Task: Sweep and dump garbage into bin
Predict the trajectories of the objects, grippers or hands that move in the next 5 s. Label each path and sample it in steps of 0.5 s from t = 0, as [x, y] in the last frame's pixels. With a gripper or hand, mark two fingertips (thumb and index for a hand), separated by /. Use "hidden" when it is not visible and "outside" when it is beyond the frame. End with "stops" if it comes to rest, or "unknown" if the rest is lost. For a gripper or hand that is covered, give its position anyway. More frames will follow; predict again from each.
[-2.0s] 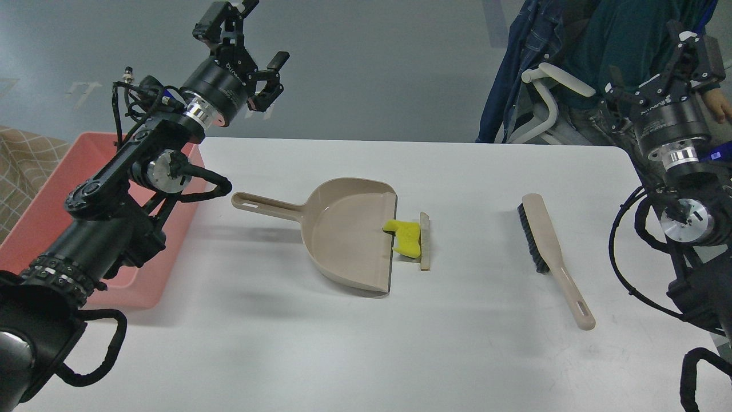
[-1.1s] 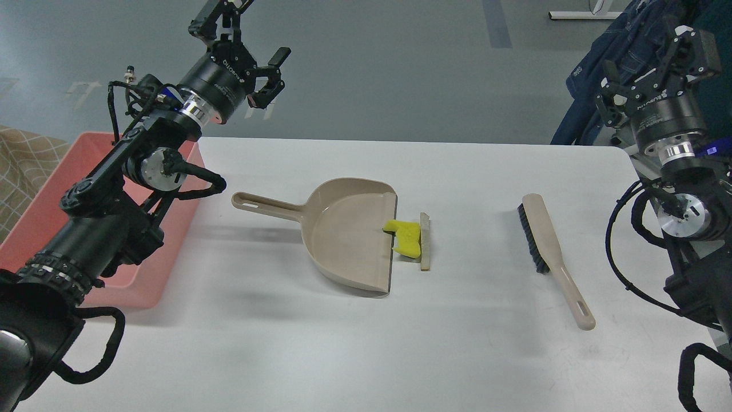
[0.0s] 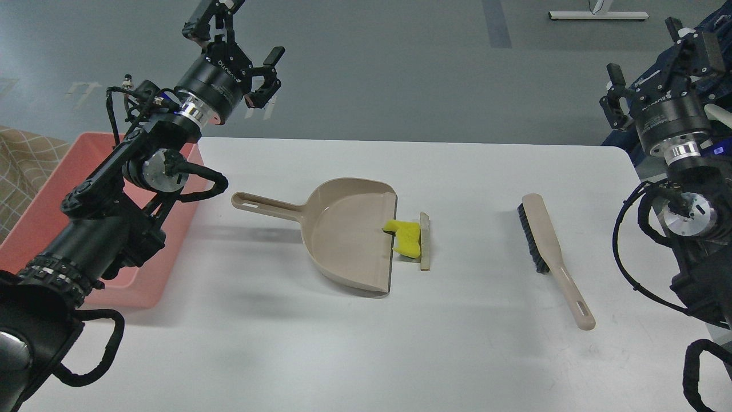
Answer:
robot's left gripper: outside/[279, 47] outside/[278, 41] outside/[281, 37] outside/[285, 45] [216, 56]/[228, 102] [257, 156]/[250, 186] [282, 189]/[268, 214] [275, 205]/[260, 230] [281, 195]/[265, 221] [281, 192]/[264, 219] [283, 185]/[267, 209]
robot's right gripper: [675, 18]/[618, 60] [673, 15]/[615, 57] [672, 19]/[614, 61] [672, 19]/[615, 61] [659, 21]/[605, 64] stops

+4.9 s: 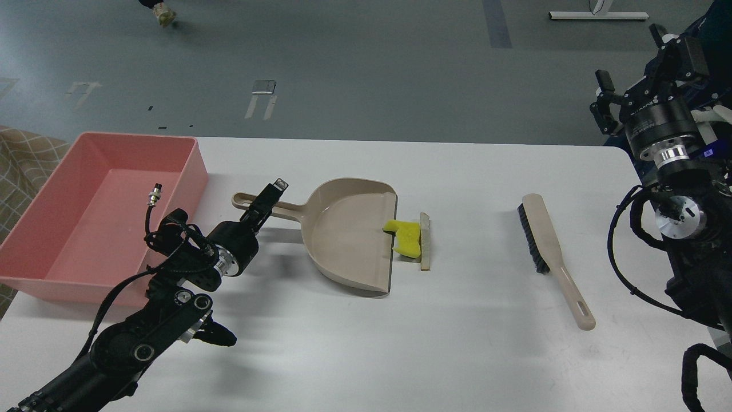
robot's left gripper: [283, 184]/[267, 209] [278, 183]/[262, 207] [276, 185]/[266, 202] [278, 194]/[276, 197] [277, 193]/[277, 193] [278, 191]/[278, 191] [281, 191]/[281, 191] stops
robot's right gripper: [659, 25]/[605, 68] [658, 27]/[605, 69] [658, 25]/[605, 68] [659, 25]/[605, 67] [659, 25]/[605, 67] [664, 22]/[610, 65] [651, 25]/[624, 74] [709, 85]/[717, 127] [655, 198]/[684, 225] [616, 242]/[654, 260] [587, 251]/[625, 268]

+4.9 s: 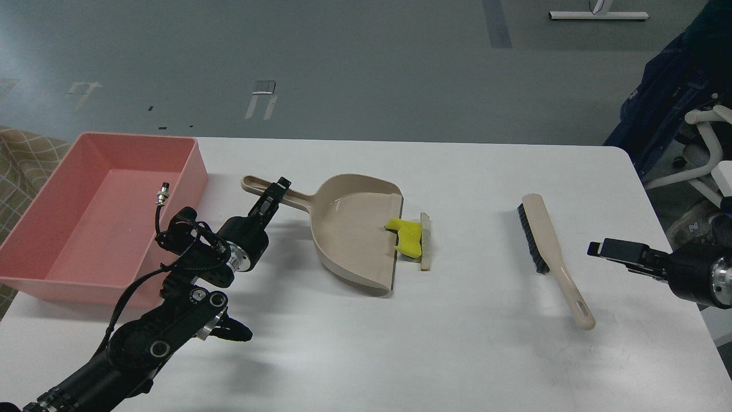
beige hand brush: [550, 253] [550, 253] [550, 253] [550, 253] [550, 253] [550, 253] [553, 254] [549, 255] [544, 255] [520, 255] [482, 251]
robot's right gripper: [590, 250]/[628, 268] [565, 256]/[603, 273] [549, 273]/[580, 287] [550, 269]/[578, 281] [545, 271]/[571, 282] [546, 273]/[564, 281] [558, 280]/[558, 280] [561, 281]/[561, 281] [550, 281]/[550, 281] [522, 281]/[522, 281] [482, 275]/[482, 275]

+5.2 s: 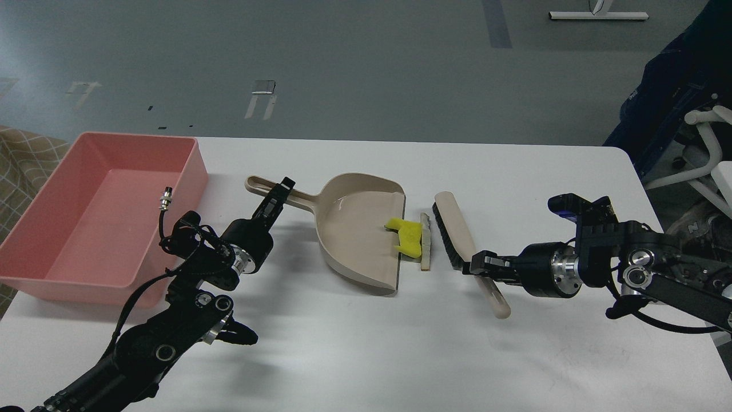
beige dustpan: [348, 227] [347, 227] [347, 227] [344, 226] [349, 197] [318, 133] [224, 71] [123, 82] [79, 109] [51, 147] [32, 151]
beige hand brush: [465, 248] [414, 245] [389, 230] [407, 198] [495, 183] [513, 196] [513, 203] [510, 207] stops
yellow sponge piece: [407, 237] [382, 243] [348, 246] [338, 244] [344, 213] [310, 144] [206, 79] [106, 89] [59, 122] [34, 161] [74, 179]
bread crust piece: [426, 241] [393, 239] [364, 238] [356, 236] [360, 208] [331, 142] [236, 79] [138, 87] [91, 112] [59, 147] [78, 171]
robot's left gripper: [288, 186]/[288, 186] [288, 186]/[288, 186] [288, 186]/[288, 186] [284, 185]/[284, 185] [284, 163]/[284, 163] [238, 100]/[238, 100] [124, 59]/[124, 59] [25, 81]/[25, 81] outside outside outside
robot's right gripper: [464, 273]/[464, 273] [410, 271]/[410, 271] [390, 256]/[390, 256] [419, 218]/[419, 218] [500, 206]/[500, 206] [514, 222]/[514, 222] [513, 228]/[513, 228] [510, 232]/[510, 232] stops

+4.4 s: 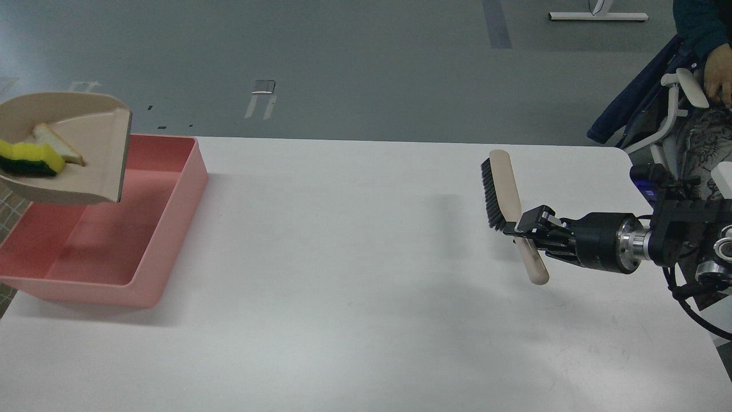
beige dustpan: [53, 147] [34, 151] [16, 155] [1, 154] [41, 24] [222, 63] [326, 153] [340, 200] [353, 214] [360, 218] [359, 220]
beige hand brush: [509, 209] [507, 210] [505, 210] [503, 211] [507, 208] [522, 207] [528, 209] [528, 213] stops
yellow sponge piece: [30, 159] [69, 177] [109, 195] [137, 205] [137, 198] stops
bread crust piece: [57, 144] [76, 168] [95, 193] [109, 211] stops
human hand on the left: [730, 96]/[724, 108] [730, 94]/[724, 108] [730, 93]/[725, 108] [730, 89]/[724, 101] [731, 92]/[726, 104] [731, 101]/[729, 111] [712, 139]/[701, 148] [693, 134]/[682, 142] [646, 102]/[633, 107] [601, 104]/[588, 101] [553, 111]/[546, 106]
robot's left gripper: outside outside outside outside outside [131, 33]/[131, 33] [262, 115]/[262, 115] [282, 156]/[282, 156] [294, 169]/[294, 169] [304, 176]/[304, 176] [300, 176]/[298, 179]
robot's right gripper: [510, 234]/[510, 234] [510, 234]/[510, 234] [507, 235]/[507, 235] [504, 235]/[504, 235] [508, 233]/[508, 233] [522, 232]/[522, 232] [529, 234]/[529, 234] [529, 239]/[529, 239] stops

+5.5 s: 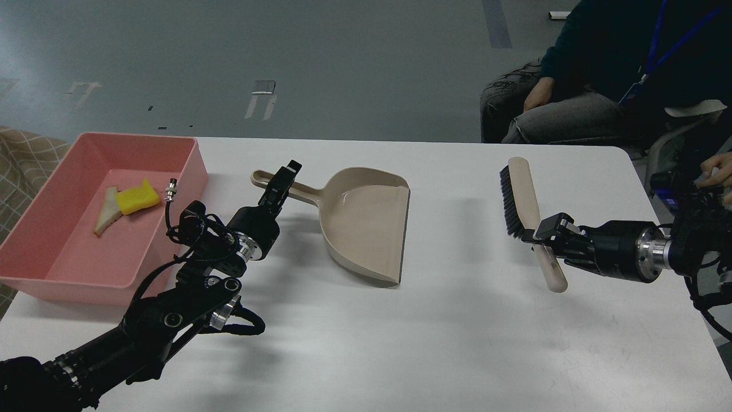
beige hand brush: [528, 217] [528, 217] [528, 217] [528, 217] [528, 217] [526, 228] [530, 239] [534, 250] [533, 255] [524, 257] [515, 260]
human hand on the left: [538, 111]/[527, 113] [503, 116]/[494, 118] [473, 126]/[463, 129] [463, 134]/[454, 139] stops
human hand on the right: [702, 172]/[697, 185] [714, 183]/[728, 183] [705, 187]/[725, 189] [709, 188]/[726, 191] [709, 188]/[726, 191] [713, 194]/[728, 191] [715, 195]/[729, 191] [717, 196]/[730, 190] stops
robot's left gripper: [297, 163]/[288, 184] [297, 176]/[284, 202] [295, 186]/[283, 212] [273, 194]/[261, 219] [258, 209]/[246, 235] [240, 179]/[230, 205] [227, 106]/[221, 137] [210, 63]/[206, 97] [201, 35]/[199, 72] [200, 32]/[197, 69] [200, 29]/[197, 67]
robot's right gripper: [528, 242]/[528, 242] [528, 241]/[528, 241] [528, 241]/[528, 241] [528, 241]/[528, 241] [528, 241]/[528, 241] [527, 253]/[527, 253] [529, 268]/[529, 268] [535, 277]/[535, 277] [533, 274]/[542, 281] [532, 271]/[551, 285] [554, 258]/[583, 279]

